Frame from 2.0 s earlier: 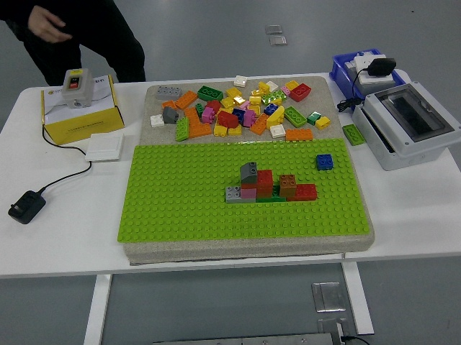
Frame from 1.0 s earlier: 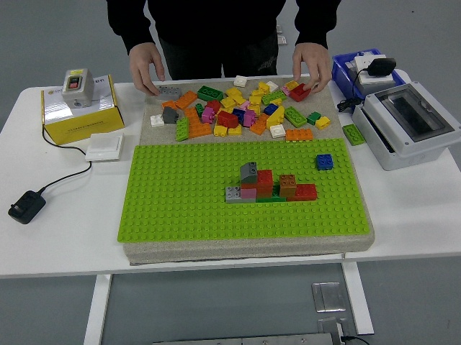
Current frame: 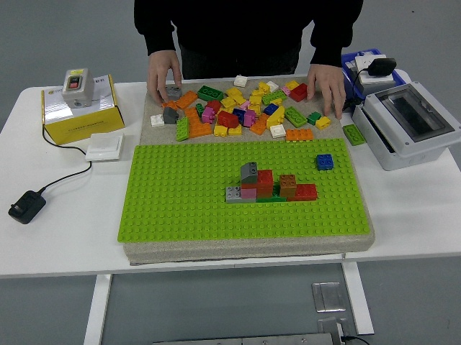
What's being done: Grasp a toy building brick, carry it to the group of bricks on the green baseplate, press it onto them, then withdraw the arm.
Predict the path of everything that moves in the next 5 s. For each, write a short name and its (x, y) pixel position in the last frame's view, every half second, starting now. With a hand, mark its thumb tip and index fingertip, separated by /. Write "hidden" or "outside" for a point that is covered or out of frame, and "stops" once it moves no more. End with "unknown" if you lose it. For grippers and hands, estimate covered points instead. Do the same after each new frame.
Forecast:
human hand on the left: (179, 86)/(167, 101) (172, 98)/(162, 114) (176, 121)/(160, 142) (177, 127)/(161, 149) stops
human hand on the right: (309, 98)/(327, 115) (317, 105)/(330, 121) (307, 117)/(323, 138) (307, 120)/(321, 143) stops
white and black robot hand: outside outside outside (420, 30)/(425, 19) (374, 77)/(400, 51) (378, 111)/(390, 66) (342, 160)/(341, 119) (323, 173)/(318, 134) (320, 175)/(316, 142) (322, 175)/(318, 145) (321, 176)/(318, 149)

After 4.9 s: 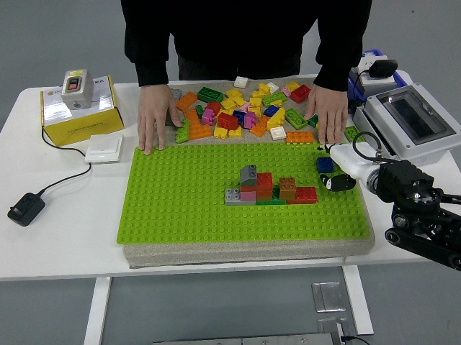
blue square toy brick: (325, 165) (325, 165) (325, 165) (325, 165) (326, 165) (326, 165) (324, 165) (325, 159) (327, 158) (321, 168) (308, 181)
white and black robot hand: (321, 176)/(318, 148) (321, 176)/(318, 150) (321, 179)/(319, 157) (321, 176)/(319, 157) (321, 174)/(321, 156) (321, 174)/(321, 157) (319, 172)/(319, 157) (320, 166)/(320, 150) (322, 165)/(322, 148) (318, 175)/(316, 159) (307, 187)/(303, 172)

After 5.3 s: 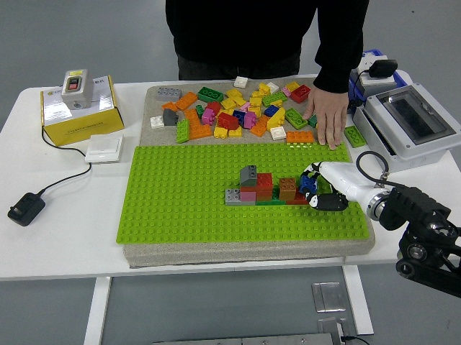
human hand on the left: outside outside outside outside outside outside outside (169, 121)/(157, 141) (170, 132)/(157, 152) stops

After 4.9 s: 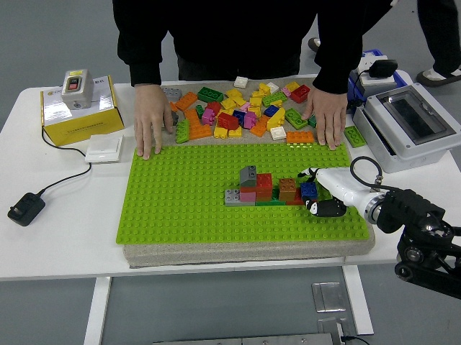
white and black robot hand: (306, 199)/(298, 175) (306, 198)/(297, 175) (307, 191)/(299, 167) (308, 182)/(302, 157) (321, 186)/(312, 162) (320, 185)/(303, 179) (319, 189)/(303, 186) (319, 189)/(306, 187) (319, 190)/(307, 188) stops

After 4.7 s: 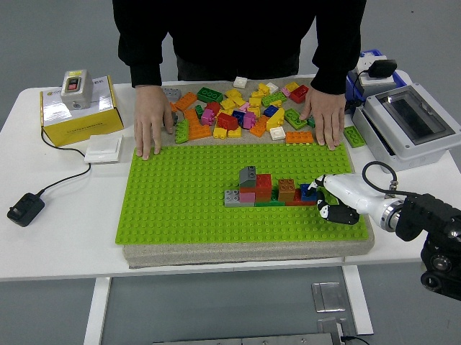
human hand on the left: (171, 132)/(156, 153) (171, 132)/(156, 153) (171, 132)/(156, 153) (166, 83)/(151, 103) outside outside outside outside outside outside outside
human hand on the right: (300, 119)/(321, 144) (300, 119)/(321, 144) (300, 119)/(321, 144) (301, 118)/(321, 143) (250, 79)/(273, 89) outside outside outside outside outside outside
white and black robot hand: (320, 193)/(308, 191) (319, 193)/(308, 191) (316, 191)/(304, 190) (318, 182)/(306, 184) (329, 159)/(314, 160) (373, 114)/(358, 111) (447, 66)/(433, 58) outside outside outside outside

